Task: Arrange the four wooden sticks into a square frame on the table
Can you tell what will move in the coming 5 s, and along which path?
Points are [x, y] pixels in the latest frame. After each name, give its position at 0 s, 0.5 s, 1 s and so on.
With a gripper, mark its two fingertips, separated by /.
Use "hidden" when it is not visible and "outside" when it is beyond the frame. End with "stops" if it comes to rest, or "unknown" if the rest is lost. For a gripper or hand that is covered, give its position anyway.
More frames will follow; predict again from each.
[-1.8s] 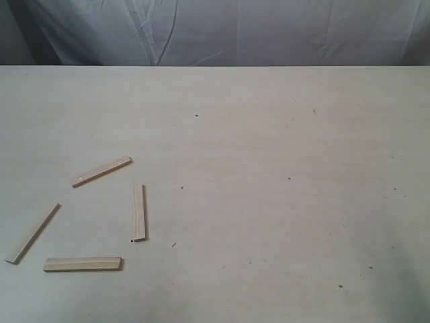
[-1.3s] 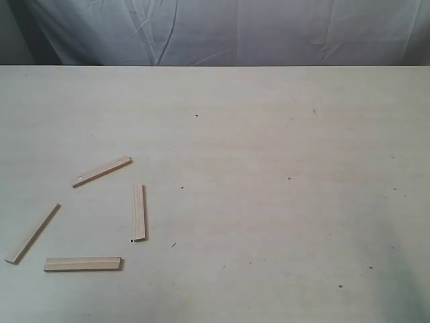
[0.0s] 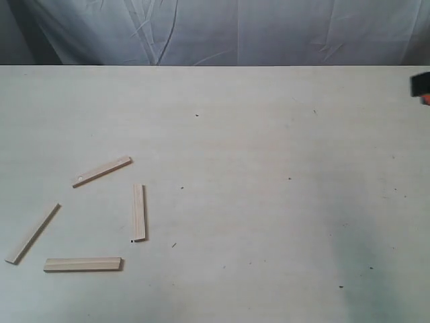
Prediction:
wooden stick with holes: [102, 172] [102, 172] [102, 172] [102, 172] [102, 172] [102, 172] [102, 172] [141, 158] [180, 144] [196, 139] [197, 138]
robot's right gripper: [421, 97]/[421, 97] [174, 104]/[180, 96] [127, 155]/[125, 129] [102, 149]/[108, 127] [96, 148]/[96, 148] [106, 162]/[106, 162] [112, 158]/[112, 158] [161, 143]/[161, 143] [216, 130]/[216, 130] [177, 150]/[177, 150] [170, 149]/[170, 148]

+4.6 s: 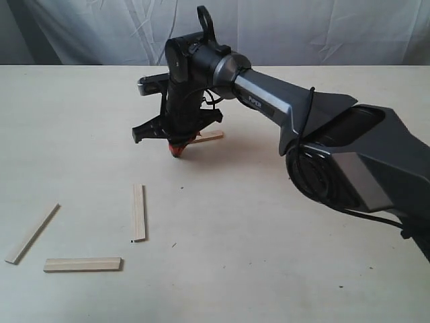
plain wooden stick: [139, 213] [139, 213] [139, 213] [139, 213] [139, 213] [141, 212] [164, 189] [198, 152] [217, 141] [219, 142] [221, 146]
robot's right gripper: [175, 153]/[175, 153] [169, 147]/[169, 147] [168, 144]/[168, 144] [117, 142]/[117, 142] [76, 196]/[112, 181] [124, 219]/[155, 204] [137, 193]/[150, 187] [191, 149]/[204, 146] [215, 144]/[227, 143] [217, 150]/[228, 149] [211, 152]/[232, 151]

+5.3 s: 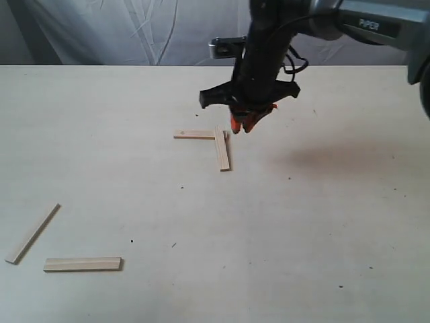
long wooden stick: [33, 233] [33, 233] [33, 233] [33, 233] [33, 233] [33, 233] [28, 213] [15, 163] [16, 148] [16, 145] hidden
long wooden stick: [83, 264] [83, 264] [83, 264] [83, 264] [83, 264] [83, 264] [83, 264] [83, 264] [83, 264] [84, 256] [82, 217]
robot's left gripper: outside outside outside [3, 54]/[3, 54] [27, 189]/[27, 189] [31, 210]/[52, 216] [39, 220]/[50, 224] [19, 140]/[33, 141] [19, 134]/[33, 134] [19, 133]/[33, 133] [26, 133]/[39, 132]
robot's right gripper: [235, 134]/[245, 132] [271, 148]/[272, 148] [268, 151]/[268, 151] [248, 173]/[248, 173] [253, 169]/[254, 169] [253, 169]/[254, 169] [254, 168]/[254, 168] [186, 222]/[186, 222] [103, 267]/[115, 237] [107, 271]/[111, 255] [110, 247]/[114, 232]

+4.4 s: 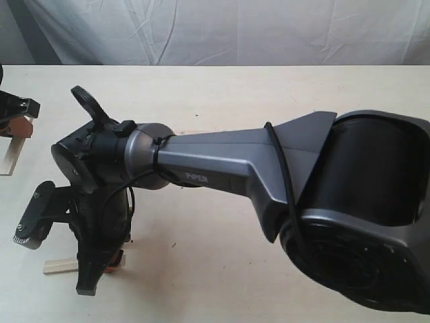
long wooden stick: [16, 145] hidden [42, 146] [42, 145] [41, 144] [41, 143] [40, 142] [40, 142] [39, 143] stops
long wooden stick: [84, 264] [83, 225] [79, 188] [74, 172] [64, 175] [56, 184] [55, 177] [59, 163] [59, 159] [69, 162] [89, 166]
robot's left gripper: [19, 133]/[33, 133] [22, 133]/[35, 133] [50, 135]/[63, 135] [49, 132]/[62, 133] [49, 132]/[62, 133] [49, 131]/[62, 132] [48, 129]/[61, 130] [48, 129]/[61, 131] [48, 130]/[61, 131] [42, 129]/[55, 131] [42, 129]/[55, 130]
robot's right gripper: [104, 276]/[112, 250] [111, 265]/[115, 250] [106, 195]/[111, 180] [94, 183]/[100, 169] [81, 190]/[87, 174] [98, 200]/[101, 184] [64, 179]/[69, 163] [84, 173]/[90, 158] [82, 171]/[87, 156] [82, 179]/[87, 165] [109, 180]/[114, 165]

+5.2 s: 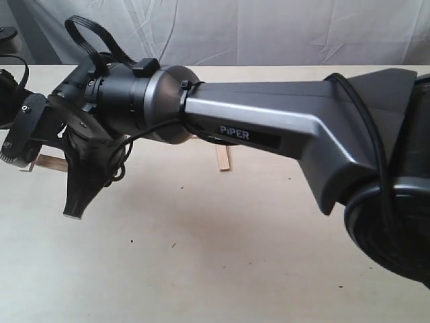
long wooden stick: [37, 141] [37, 139] [47, 134] [42, 134] stops
long wooden stick: [74, 168] [69, 166] [79, 167] [74, 156] [73, 162] [84, 185] [115, 231] [119, 237] stops
robot's left gripper: [41, 128]/[55, 130] [42, 127]/[55, 128] [48, 123]/[62, 121] [42, 125]/[56, 123] stops
robot's right gripper: [98, 180]/[103, 166] [73, 177]/[82, 163] [90, 177]/[97, 163] [83, 163]/[90, 149] [79, 170]/[86, 156] [105, 197]/[112, 182] [128, 248]/[141, 221] [114, 254]/[129, 233] [115, 259]/[130, 238] [109, 247]/[124, 226] [116, 255]/[132, 234]

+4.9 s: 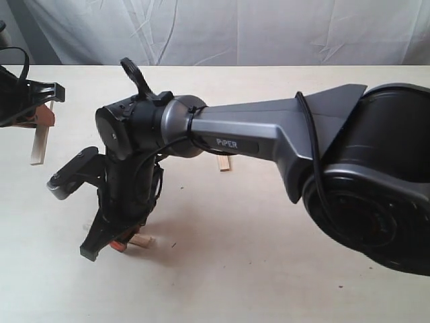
long wooden stick: [119, 235] [119, 238] [126, 232] [133, 226] stops
robot's right gripper: [115, 254]/[130, 233] [118, 253]/[133, 233] [132, 235]/[140, 223] [154, 208]/[165, 184] [138, 218]/[167, 186] [133, 243]/[149, 230] [132, 258]/[160, 232] [142, 257]/[168, 230] [136, 249]/[164, 222] [134, 259]/[163, 233] [136, 254]/[165, 228]

